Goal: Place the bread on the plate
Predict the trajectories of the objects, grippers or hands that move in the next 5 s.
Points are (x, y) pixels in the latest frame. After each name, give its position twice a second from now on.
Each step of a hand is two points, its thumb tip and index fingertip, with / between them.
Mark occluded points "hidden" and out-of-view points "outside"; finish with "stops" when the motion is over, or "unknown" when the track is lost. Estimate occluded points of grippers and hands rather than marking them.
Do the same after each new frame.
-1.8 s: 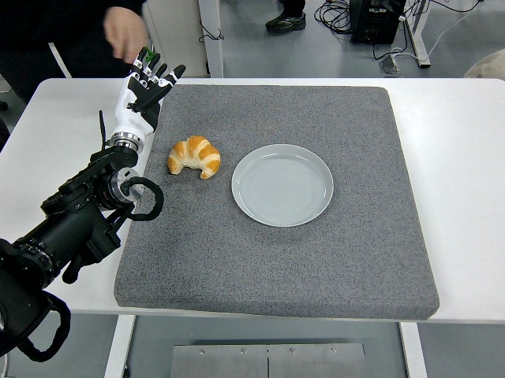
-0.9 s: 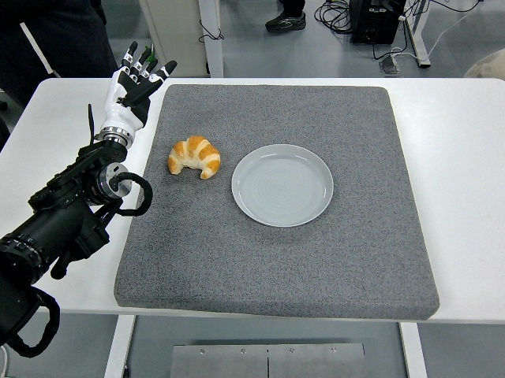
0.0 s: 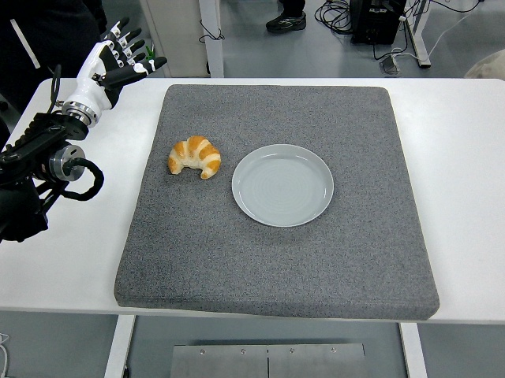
croissant: (194, 156) (194, 156) (194, 156) (194, 156) (194, 156) (194, 156) (194, 156) (195, 156) (197, 152) (194, 131) (190, 100)
black and white robot hand: (166, 60)/(128, 19) (167, 85)/(145, 20) (174, 122)/(171, 56) (179, 155)/(194, 88) (187, 167)/(205, 103) (194, 173)/(213, 109) (199, 173)/(218, 113) (202, 173)/(220, 122) (203, 168)/(221, 132) (200, 147)/(217, 114) (196, 117)/(212, 81)

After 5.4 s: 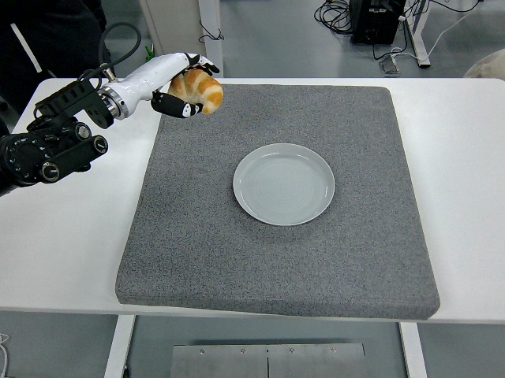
croissant: (196, 91) (244, 97) (284, 112) (302, 131) (298, 146) (290, 158) (284, 169) (282, 174) (281, 179) stops
black and white robot hand: (202, 107)/(219, 71) (247, 114)/(269, 76) (287, 130)/(313, 93) (305, 148)/(333, 114) (302, 162)/(329, 129) (294, 174)/(319, 142) (288, 184)/(314, 151) (285, 189)/(312, 150) (285, 191)/(311, 129) (283, 161)/(294, 92) (244, 100)/(229, 36)

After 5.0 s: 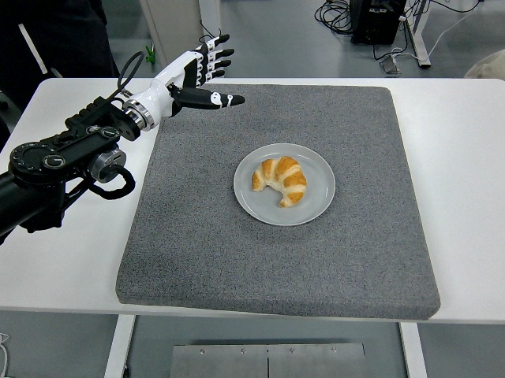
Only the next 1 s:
black and white robot hand: (244, 100)/(229, 36) (226, 77)/(194, 39) (200, 58)/(163, 37)

